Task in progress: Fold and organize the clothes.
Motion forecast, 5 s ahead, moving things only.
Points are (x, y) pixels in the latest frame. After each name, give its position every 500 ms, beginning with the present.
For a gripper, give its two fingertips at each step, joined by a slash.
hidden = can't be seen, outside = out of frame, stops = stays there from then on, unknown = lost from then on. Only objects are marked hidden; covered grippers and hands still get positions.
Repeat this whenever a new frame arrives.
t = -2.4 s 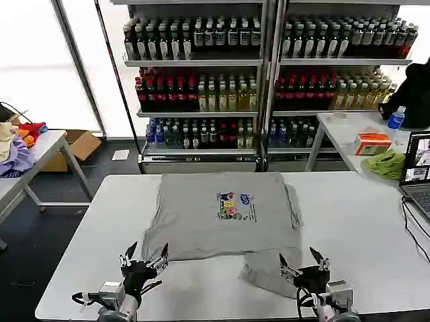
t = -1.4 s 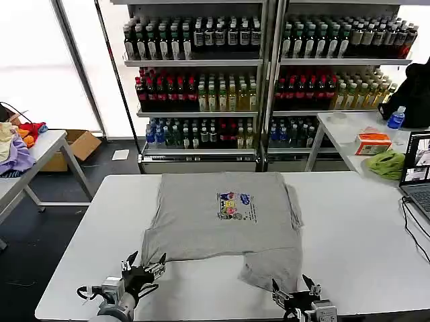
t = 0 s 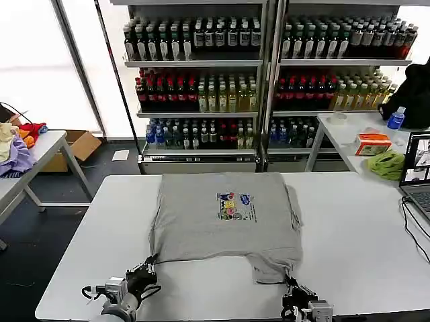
grey printed T-shirt: (227, 221) (226, 216) (226, 206) (225, 201) stops
robot's left gripper: (156, 256)/(157, 256) (155, 238)/(155, 239) (159, 219)/(159, 219) (160, 202)/(160, 202) (164, 200)/(165, 200) (157, 202)/(176, 201) (155, 200)/(174, 200) (151, 204)/(172, 204) (147, 209)/(168, 208) (147, 214)/(167, 213) (156, 220)/(156, 220)
robot's right gripper: (289, 274)/(289, 274) (293, 244)/(293, 244) (296, 211)/(296, 211) (289, 190)/(289, 190) (280, 186)/(280, 186) (268, 184)/(288, 185) (270, 185)/(290, 189) (283, 197)/(305, 200) (290, 208)/(312, 210) (287, 214)/(309, 215) (294, 225)/(294, 225)

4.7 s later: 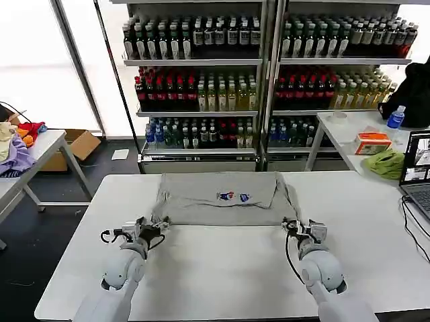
grey printed T-shirt: (225, 199) (226, 201) (227, 202) (229, 206) (234, 218) (237, 240) (237, 253) (238, 258) stops
robot's left gripper: (146, 217)/(167, 216) (158, 221)/(158, 221) (160, 221)/(160, 221) (157, 222)/(157, 222) (153, 239)/(153, 239) (150, 274)/(150, 274) (135, 288)/(162, 291) (142, 290)/(169, 293) (135, 256)/(163, 258) (143, 225)/(167, 232) (143, 208)/(164, 213)
robot's right gripper: (286, 218)/(307, 219) (294, 228)/(294, 228) (296, 233)/(296, 233) (301, 234)/(301, 234) (317, 244)/(317, 244) (328, 267)/(328, 267) (316, 283)/(345, 284) (315, 278)/(344, 279) (320, 237)/(349, 237) (304, 194)/(328, 192) (274, 175)/(295, 172)

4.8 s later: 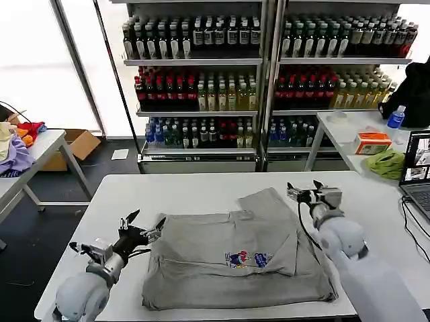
robot's left gripper: (142, 211)/(164, 217) (145, 211)/(165, 215) (152, 208)/(171, 213) (152, 208)/(170, 212) (163, 214)/(165, 214) (166, 219)/(166, 219) (167, 215)/(167, 216) (166, 208)/(166, 208) (161, 208)/(161, 208) (161, 221)/(161, 221) (162, 238)/(162, 238)
robot's right gripper: (286, 178)/(308, 176) (267, 176)/(286, 173) (266, 181)/(284, 178) (263, 189)/(282, 187) (263, 195)/(281, 193) (274, 199)/(274, 199) (272, 201)/(272, 201) (276, 188)/(276, 188) (283, 188)/(283, 188) (294, 212)/(294, 212) (304, 236)/(304, 236)

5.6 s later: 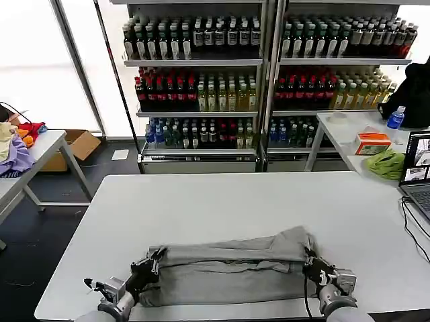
grey printed T-shirt: (235, 270) (235, 271) (235, 271) (235, 271) (235, 271) (235, 271) (203, 265) (158, 257) (156, 256) (170, 257) (175, 258)
robot's left gripper: (164, 248)/(165, 249) (154, 246)/(176, 254) (149, 236)/(171, 243) (148, 246)/(171, 250) (161, 259)/(164, 260) (163, 261)/(163, 261) (142, 248)/(142, 248) (71, 224)/(71, 224) (105, 227)/(105, 227) (155, 238)/(155, 238) (188, 242)/(188, 242)
robot's right gripper: (308, 247)/(308, 247) (296, 253)/(321, 253) (301, 248)/(327, 248) (310, 230)/(337, 232) (309, 222)/(336, 224) (310, 220)/(337, 221) (311, 216)/(338, 217) (308, 212)/(335, 213) (312, 214)/(339, 216) (319, 222)/(347, 225) (324, 228)/(353, 233)

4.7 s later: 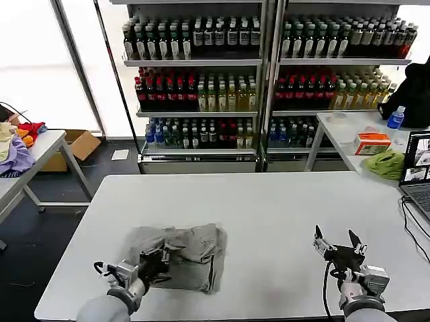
grey printed T-shirt: (173, 258) (176, 258) (178, 258) (180, 258) (182, 258) (184, 258) (184, 258) (184, 258) (184, 258) (186, 259) (179, 255)
robot's left gripper: (171, 241)/(171, 241) (197, 241)/(197, 241) (212, 236)/(212, 236) (213, 235)/(234, 241) (225, 233)/(244, 232) (169, 224)/(189, 221) (146, 234)/(168, 233) (141, 240)/(163, 242) (148, 247)/(156, 247) (157, 251)/(157, 251) (157, 242)/(157, 242)
robot's right gripper: (320, 225)/(348, 228) (326, 231)/(354, 235) (325, 234)/(354, 239) (325, 234)/(354, 239) (323, 230)/(351, 234) (312, 226)/(340, 229) (309, 226)/(336, 228) stops

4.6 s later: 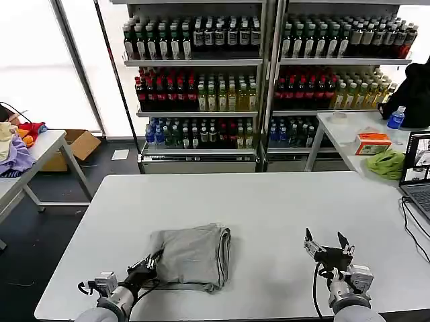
grey printed T-shirt: (187, 259) (177, 254) (114, 235) (105, 230) (147, 232) (195, 233) (220, 235) (224, 239) (224, 239) (224, 239) (229, 239)
robot's left gripper: (159, 250)/(159, 250) (153, 239)/(153, 239) (97, 220)/(97, 220) (78, 206)/(78, 206) (147, 220)/(147, 220) (206, 218)/(226, 219) (258, 215)/(280, 215) (231, 206)/(252, 206) (187, 209)/(209, 211) (171, 212)/(193, 214) (166, 212)/(189, 213)
robot's right gripper: (310, 227)/(336, 230) (309, 226)/(335, 229) (305, 226)/(331, 228) (309, 228)/(335, 231) (315, 233)/(342, 237) (319, 238)/(346, 243) (314, 238)/(341, 242) (286, 236)/(310, 239) (260, 229)/(282, 232) (251, 235)/(265, 237) (260, 238)/(260, 238)

